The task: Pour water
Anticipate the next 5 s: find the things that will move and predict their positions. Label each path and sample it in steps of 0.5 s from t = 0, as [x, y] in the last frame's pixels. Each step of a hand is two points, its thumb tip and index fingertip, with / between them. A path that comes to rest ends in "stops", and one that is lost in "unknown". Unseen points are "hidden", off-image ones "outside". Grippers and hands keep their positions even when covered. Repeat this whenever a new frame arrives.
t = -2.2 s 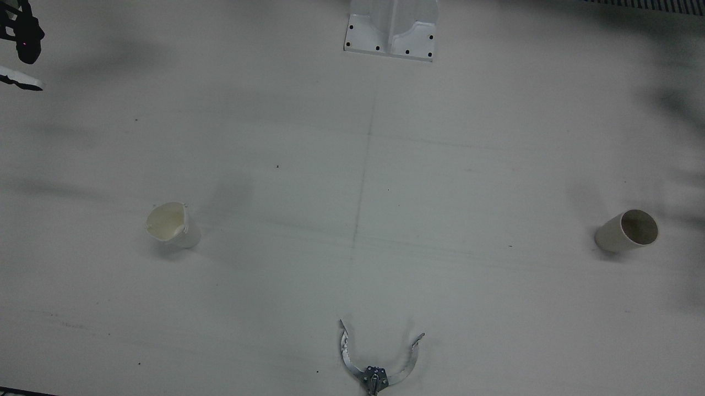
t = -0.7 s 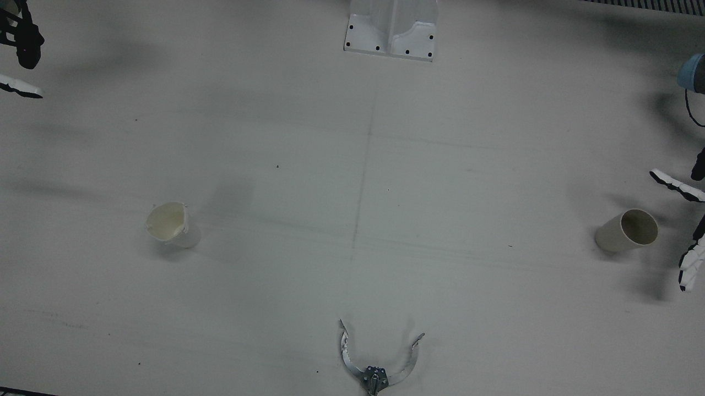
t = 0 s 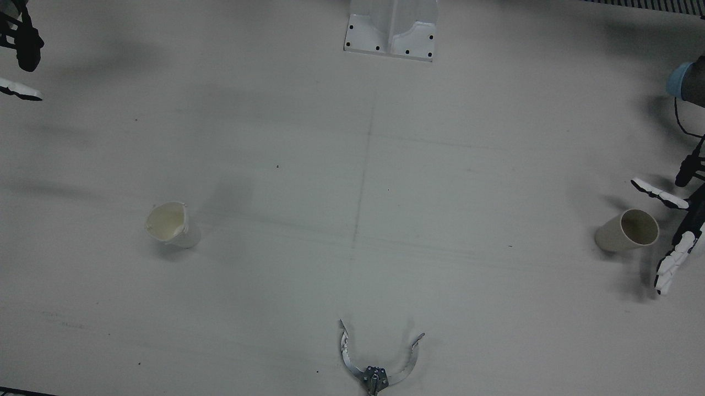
tall beige cup: [627, 231] [626, 231] [625, 230] [626, 227] [632, 224] [640, 222] [649, 217] [658, 208] stops
left robot hand: [42, 98]/[0, 165] [42, 99]/[0, 166] [42, 101]/[0, 168] [43, 101]/[0, 168] [54, 108]/[0, 177] [70, 117]/[0, 190] [106, 136]/[34, 213] [173, 169]/[121, 247] [182, 176]/[132, 248] [187, 185]/[137, 255] [192, 194]/[142, 262]
right robot hand: [631, 180]/[659, 274] [623, 183]/[648, 275] [614, 186]/[638, 276] [609, 194]/[619, 251] [611, 199]/[616, 236] [615, 202]/[622, 233] [621, 202]/[628, 228] [628, 195]/[636, 221] stops

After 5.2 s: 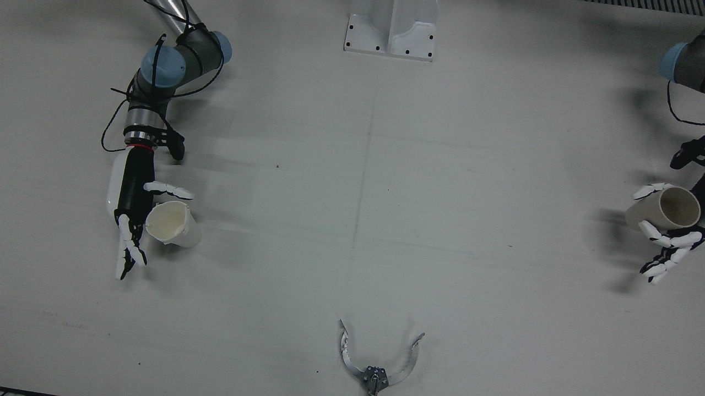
white plastic cup: [173, 225] [174, 225] [174, 224] [173, 219] [170, 213] [157, 201] [143, 191] [125, 186] [151, 158] [198, 119] [245, 83]
tall beige cup: [663, 210] [663, 210] [663, 210] [663, 210] [659, 209] [643, 202] [604, 192] [521, 177] [462, 161] [414, 144] [370, 129]
left robot hand: [194, 198]/[144, 265] [200, 198]/[155, 263] [206, 199]/[165, 260] [203, 207]/[177, 242] [198, 212]/[184, 226] [185, 205]/[172, 218] [170, 199]/[158, 211] [153, 194]/[140, 205] [179, 171]/[169, 182] [224, 138]/[219, 152] [270, 108]/[270, 123]
right robot hand: [633, 197]/[640, 222] [634, 197]/[641, 222] [634, 197]/[641, 222] [634, 197]/[641, 222] [631, 195]/[637, 220] [614, 187]/[620, 211] [577, 176]/[580, 200] [497, 160]/[494, 184] [449, 144]/[434, 171] [416, 127]/[386, 158] [386, 111]/[343, 146]

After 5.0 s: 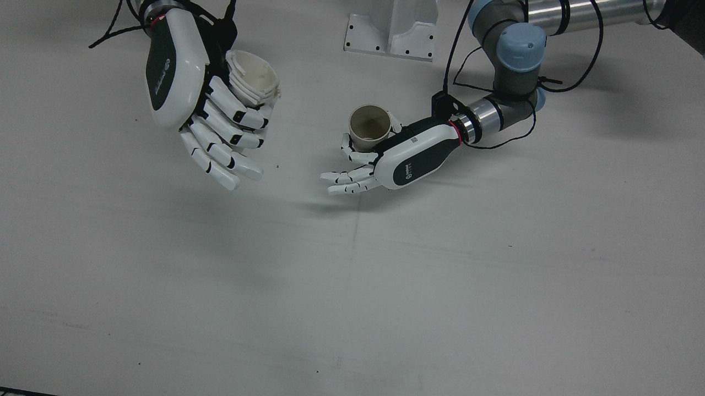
white plastic cup: [241, 82] [292, 92] [324, 97] [275, 106] [184, 119] [93, 132] [60, 139] [69, 142] [79, 144] stops
tall beige cup: [370, 129] [369, 127] [369, 126] [432, 153] [530, 197] [628, 241] [676, 264] [688, 272] [700, 280] stops
left robot hand: [266, 109]/[266, 123] [317, 101]/[324, 125] [347, 101]/[359, 124] [299, 111]/[307, 133] [209, 126]/[211, 148] [118, 142]/[114, 163] [84, 150]/[78, 171] [93, 153]/[88, 172] [101, 155]/[98, 174] stops
right robot hand: [386, 111]/[343, 146] [386, 109]/[343, 145] [386, 109]/[343, 144] [438, 138]/[406, 171] [520, 182]/[504, 213] [602, 227]/[603, 256] [645, 251]/[655, 278] [661, 259]/[671, 285] [676, 266]/[686, 293] outside outside

